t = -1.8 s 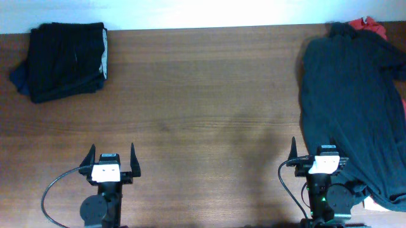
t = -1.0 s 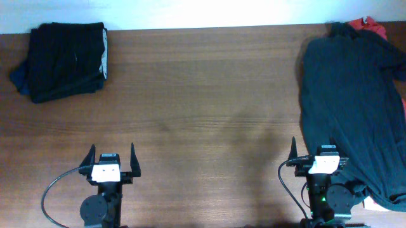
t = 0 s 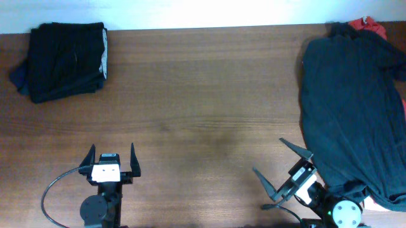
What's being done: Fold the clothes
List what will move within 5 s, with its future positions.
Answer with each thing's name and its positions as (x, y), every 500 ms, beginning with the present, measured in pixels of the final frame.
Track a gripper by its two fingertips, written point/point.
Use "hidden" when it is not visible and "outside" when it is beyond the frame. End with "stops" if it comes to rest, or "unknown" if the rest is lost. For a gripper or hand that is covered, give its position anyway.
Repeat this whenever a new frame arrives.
dark green t-shirt: (357, 114) (357, 114) (357, 114) (357, 114) (357, 114) (357, 114) (352, 109) (321, 90) (199, 94) (174, 98) (174, 98)
robot's right gripper: (255, 167)/(280, 139) (290, 134)/(328, 124) (296, 66)/(333, 56) (302, 43)/(335, 39) (298, 72)/(315, 71) (302, 73)/(313, 72) (314, 71)/(315, 71) outside (145, 69)/(175, 44) (247, 71)/(281, 68) (230, 128)/(257, 122)

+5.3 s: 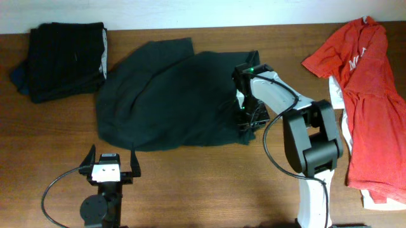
dark green t-shirt: (174, 98) (176, 96) (178, 94) (180, 93) (187, 92) (193, 91) (193, 91) (193, 91) (201, 91) (208, 92) (210, 92)
robot's left gripper: (95, 146)/(130, 145) (95, 146)/(130, 145) (95, 146)/(130, 145) (95, 146)/(130, 145) (95, 146)/(130, 145) (95, 146)/(130, 145) (95, 146)/(130, 145) (95, 146)/(130, 145) (95, 146)/(130, 145) (119, 135)/(154, 147) (128, 116)/(157, 117)
robot's right gripper: (244, 133)/(253, 132) (266, 72)/(269, 72) (280, 97)/(308, 102) (260, 106)/(268, 106) (284, 69)/(287, 69) (279, 78)/(308, 78) (288, 92)/(304, 93) (287, 90)/(289, 90) (310, 81)/(311, 81) (320, 74)/(320, 74) (317, 73)/(317, 73)

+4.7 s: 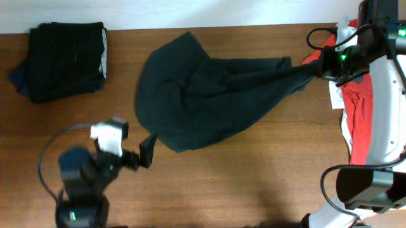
dark green t-shirt: (210, 92) (210, 92) (211, 92) (209, 106) (202, 82) (200, 77) (200, 76) (200, 76) (200, 79) (197, 86) (192, 86)
robot's left gripper: (123, 123)/(154, 134) (133, 106)/(162, 108) (133, 118)/(153, 113) (133, 108)/(133, 108) (90, 60)/(114, 53) (132, 112)/(159, 106) (122, 125)/(139, 119) (131, 117)/(145, 113) (143, 119)/(143, 119) (138, 132)/(138, 132) (127, 104)/(127, 104)
robot's right gripper: (317, 73)/(318, 73) (317, 74)/(317, 74) (317, 74)/(317, 75) (316, 84)/(316, 84) (311, 36)/(319, 38) (283, 60)/(311, 66) (284, 61)/(312, 67) (284, 63)/(312, 69) (284, 65)/(312, 71) (283, 67)/(312, 73) (282, 78)/(310, 86)

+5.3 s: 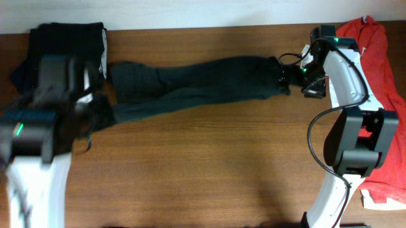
dark green t-shirt: (189, 85) (177, 110) (184, 110) (206, 110) (203, 116) (199, 118) stops
robot's left gripper: (98, 115)/(98, 115) (89, 131)/(89, 131) (88, 129)/(88, 129) (64, 123)/(64, 123) (86, 95)/(86, 95) (86, 109)/(86, 109) (87, 109)/(87, 109) (87, 108)/(87, 108) (87, 108)/(87, 108) (87, 109)/(87, 109) (90, 101)/(90, 101)
robot's right gripper: (278, 87)/(304, 95) (261, 112)/(285, 114) (272, 113)/(275, 113) (328, 68)/(328, 68) (296, 65)/(298, 65) (279, 88)/(302, 90) (281, 100)/(289, 101) (282, 97)/(291, 97) (280, 96)/(293, 96) (279, 102)/(289, 101) (290, 75)/(291, 75)

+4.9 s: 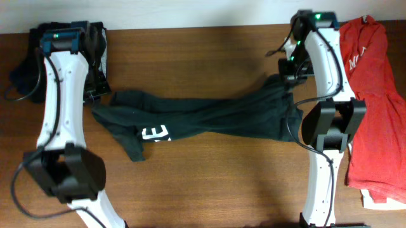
dark green t-shirt: (200, 117) (190, 103) (219, 38) (233, 77) (204, 56) (196, 58) (211, 89) (212, 102) stops
robot's left gripper: (90, 107)/(90, 107) (26, 76)/(26, 76) outside (81, 47)/(81, 47) outside (87, 63)/(87, 63) (84, 100)/(84, 100) (97, 163)/(97, 163) (101, 132)/(101, 132) (109, 115)/(109, 115) (101, 109)/(119, 99)
robot's right gripper: (289, 85)/(289, 85) (331, 39)/(331, 39) outside (366, 34)/(366, 34) outside (302, 44)/(302, 45) (333, 84)/(334, 84) (347, 124)/(348, 124) (348, 122)/(349, 122) (336, 126)/(336, 126) (323, 107)/(342, 118)

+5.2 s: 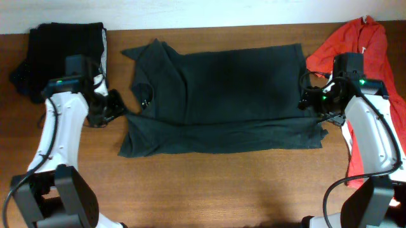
dark green t-shirt: (214, 101) (214, 101) (213, 101) (201, 102) stops
robot's left gripper: (112, 118)/(126, 111) (140, 101)/(155, 102) (138, 104)/(138, 104) (87, 100)/(113, 98) (104, 37)/(125, 36) (119, 60)/(136, 58) (118, 50)/(124, 49) (121, 58)/(132, 56) (124, 52)/(124, 52) (111, 57)/(137, 52) (114, 60)/(139, 56)
robot's right gripper: (302, 105)/(327, 116) (291, 106)/(315, 114) (291, 109)/(315, 117) (292, 104)/(315, 111) (264, 105)/(286, 108) (264, 111)/(286, 112) (275, 110)/(298, 113) (275, 114)/(297, 117) (290, 91)/(312, 95) (288, 41)/(307, 43) (277, 55)/(293, 55)

